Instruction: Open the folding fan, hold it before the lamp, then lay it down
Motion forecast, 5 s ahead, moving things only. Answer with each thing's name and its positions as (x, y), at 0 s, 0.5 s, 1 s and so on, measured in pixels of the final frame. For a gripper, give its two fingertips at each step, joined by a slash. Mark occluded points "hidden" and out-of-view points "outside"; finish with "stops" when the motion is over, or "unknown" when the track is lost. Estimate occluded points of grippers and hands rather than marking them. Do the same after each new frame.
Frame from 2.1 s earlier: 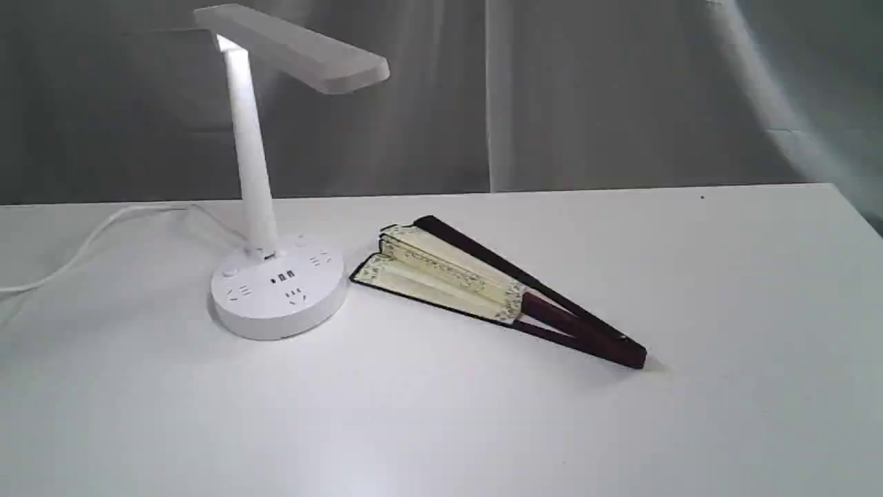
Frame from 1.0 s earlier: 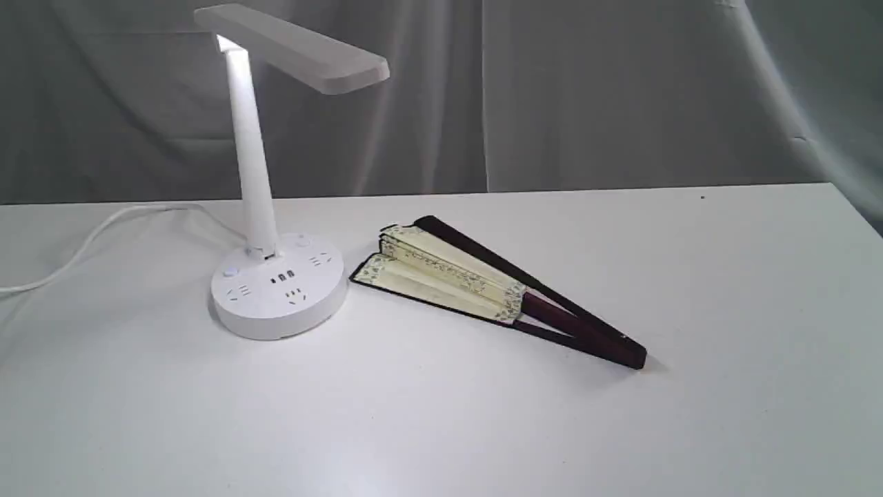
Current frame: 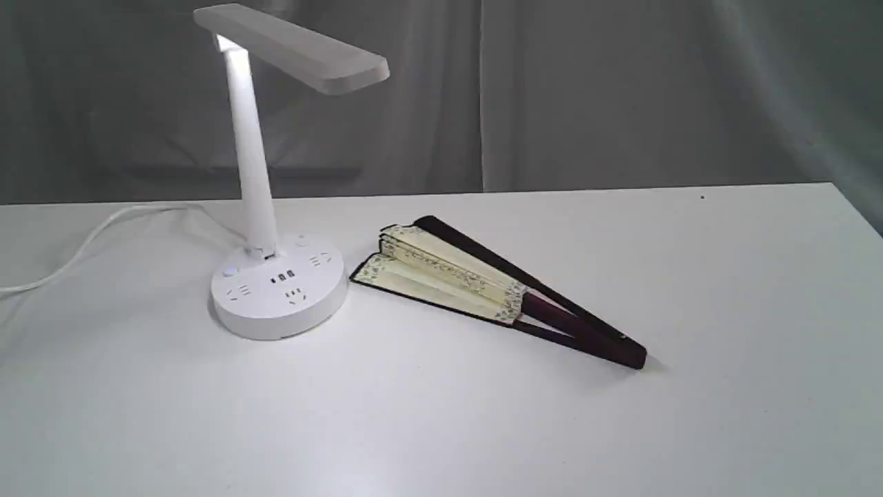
robot's left gripper: outside outside outside outside (2, 332)/(27, 329) (98, 353)/(113, 353) (140, 337)/(170, 336) (177, 379)/(205, 378) (189, 381)/(217, 379) (195, 402)/(223, 400) (195, 403)/(223, 400)
robot's right gripper: outside outside outside (876, 227)/outside (794, 301)/(814, 302) (723, 279)/(776, 285) (659, 206)/(704, 214) (564, 242)/(602, 248) (532, 276)/(558, 289) (513, 245)/(536, 256) (505, 272)/(528, 284)

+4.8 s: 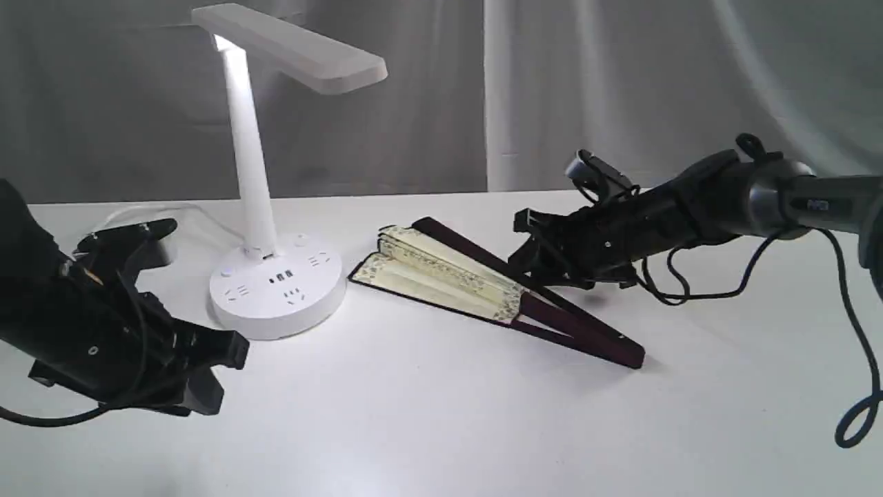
folding paper fan: (488, 289) (483, 289) (478, 289) (484, 264) (488, 231) (522, 266) (556, 316) (551, 341) (549, 329) stops
robot's left gripper: (195, 403)/(223, 400) (195, 403)/(223, 400) (195, 403)/(223, 400) (199, 401)/(226, 400) (210, 408)/(213, 408) (264, 432)/(264, 432) (294, 434)/(294, 434) (296, 405)/(296, 405) (410, 339)/(410, 339) (380, 327)/(380, 327) (369, 297)/(369, 297)
robot's right gripper: (510, 268)/(533, 280) (501, 278)/(523, 290) (501, 286)/(510, 291) (510, 267)/(513, 271) (511, 213)/(514, 217) (534, 251)/(537, 256) (583, 299)/(585, 305) (588, 333)/(591, 338) (587, 327)/(590, 333) stops

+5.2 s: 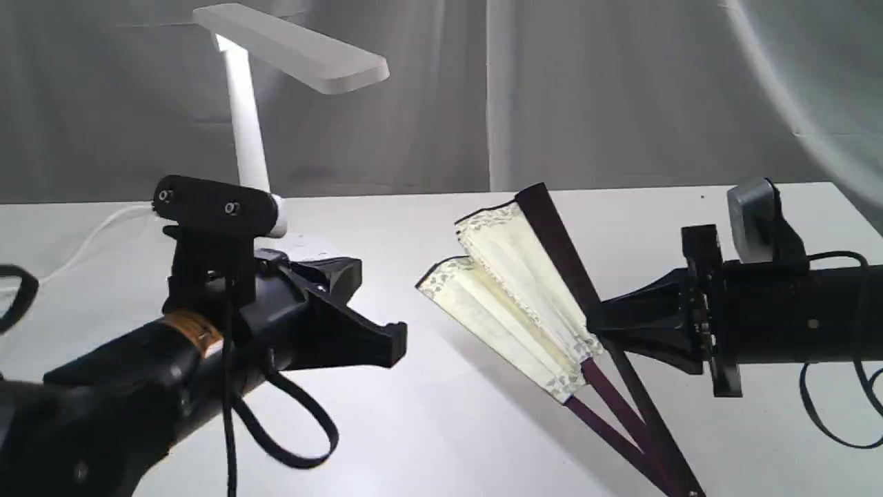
folding paper fan: (549, 324) (549, 324) (549, 324) (549, 324) (549, 324) (549, 324) (549, 324) (560, 334) (582, 343) (616, 350) (597, 364)
robot's left gripper: (359, 277)/(359, 277) (393, 280)/(393, 280) (406, 304)/(406, 304) (393, 349)/(406, 333) (402, 358)/(409, 313) (462, 333)/(461, 286) (482, 316)/(478, 270) (488, 293)/(488, 287) (505, 300)/(505, 298) (523, 305)/(523, 303) (515, 330)/(515, 328)
robot's right gripper: (587, 322)/(589, 327) (587, 321)/(589, 327) (587, 322)/(589, 327) (587, 322)/(589, 327) (587, 322)/(589, 327) (587, 322)/(589, 327) (587, 321)/(589, 327) (587, 321)/(589, 326) (580, 284)/(595, 327) (589, 242)/(603, 294) (577, 270)/(587, 322)

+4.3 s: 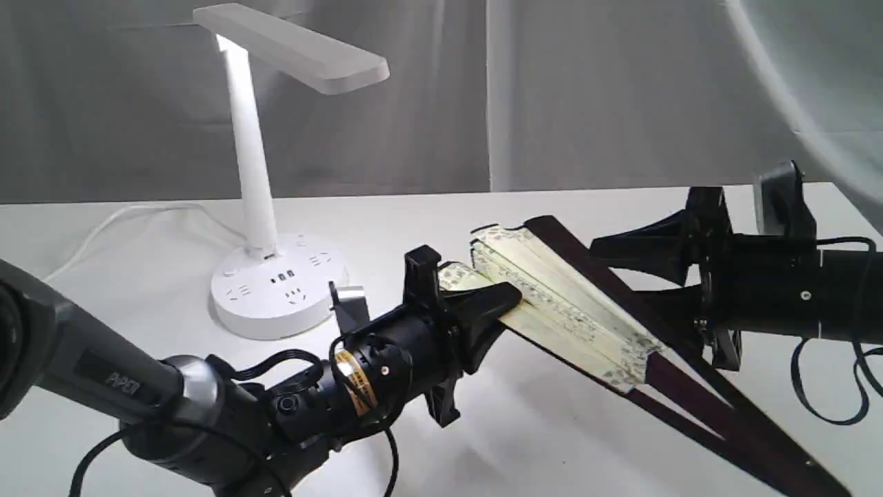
folding paper fan: (624, 345) (604, 358) (585, 372) (570, 382) (569, 375) (566, 366) (564, 348) (567, 315) (533, 308) (500, 289) (468, 264)
robot's left gripper: (515, 303)/(515, 301) (524, 321)/(524, 320) (484, 292)/(484, 290) (504, 336)/(504, 334) (501, 328)/(502, 326) (499, 320)/(500, 318) (495, 288)/(495, 287) (476, 249)/(476, 247) (431, 264)/(430, 262) (385, 242)/(385, 240) (300, 247)/(300, 245)
robot's right gripper: (587, 257)/(603, 307) (578, 267)/(588, 319) (577, 267)/(587, 320) (569, 279)/(581, 331) (563, 304)/(571, 336) (565, 305)/(567, 313) (566, 286)/(567, 295) (567, 233)/(568, 241) (573, 237)/(574, 245) (633, 218)/(633, 226) (640, 214)/(640, 222)

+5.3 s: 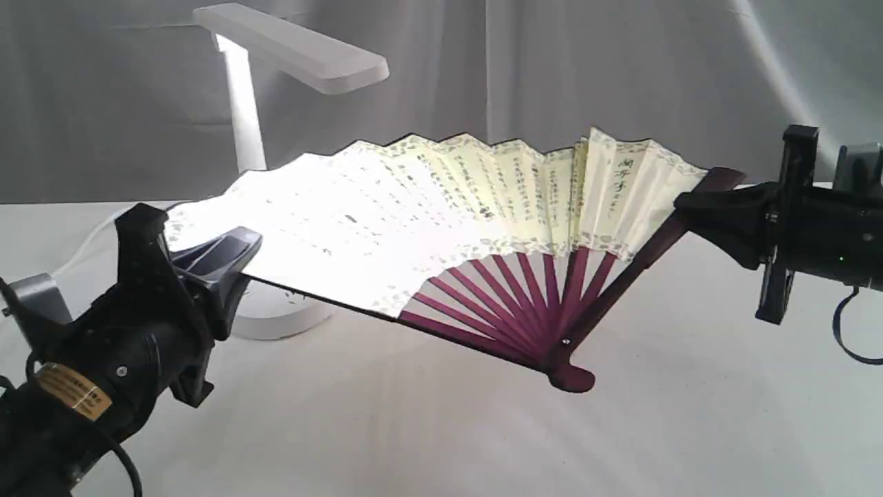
folding paper fan: (453, 240) (433, 235) (414, 229) (395, 224) (388, 221) (381, 217) (403, 226) (405, 223) (403, 217) (387, 189) (386, 175)
robot's left gripper: (250, 240)/(250, 238) (219, 241)/(218, 240) (193, 239)/(192, 237) (174, 233)/(174, 231) (142, 238)/(142, 236) (145, 257)/(145, 255) (166, 286)/(166, 284) (168, 303)/(168, 301) (159, 292)/(158, 290) (113, 276)/(111, 273) (112, 277)/(110, 274)
robot's right gripper: (678, 206)/(677, 214) (687, 207)/(686, 215) (683, 218)/(682, 226) (682, 216)/(681, 225) (683, 204)/(682, 213) (683, 204)/(682, 212) (714, 192)/(713, 201) (728, 214)/(727, 223) (741, 177)/(740, 186) (737, 142)/(735, 152) (749, 111)/(747, 122)

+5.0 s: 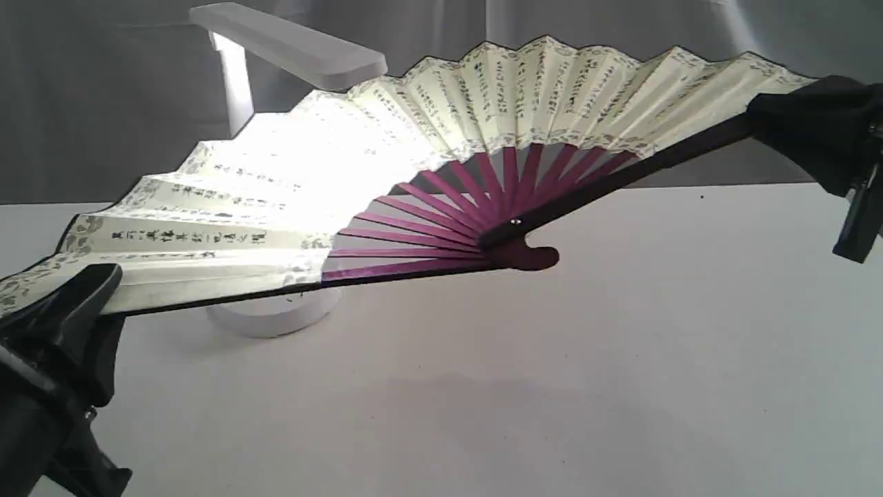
folding paper fan: (386, 175) (374, 174) (363, 173) (353, 173) (353, 173) (353, 173) (359, 176) (386, 195) (413, 213) (475, 235) (546, 257)
robot's left gripper: (112, 277)/(110, 274) (89, 286)/(86, 283) (47, 282)/(44, 279) (45, 284)/(42, 280) (45, 284)/(42, 280) (45, 284)/(42, 280) (45, 284)/(42, 280) (50, 291)/(47, 287) (111, 297)/(109, 294) (234, 294)/(233, 291) (279, 324)/(278, 321)
robot's right gripper: (749, 111)/(747, 122) (744, 107)/(742, 117) (724, 106)/(722, 117) (718, 108)/(716, 119) (718, 108)/(716, 119) (718, 108)/(716, 119) (718, 108)/(716, 119) (718, 109)/(716, 119) (743, 145)/(743, 155) (810, 169)/(810, 179) (828, 194)/(830, 205)

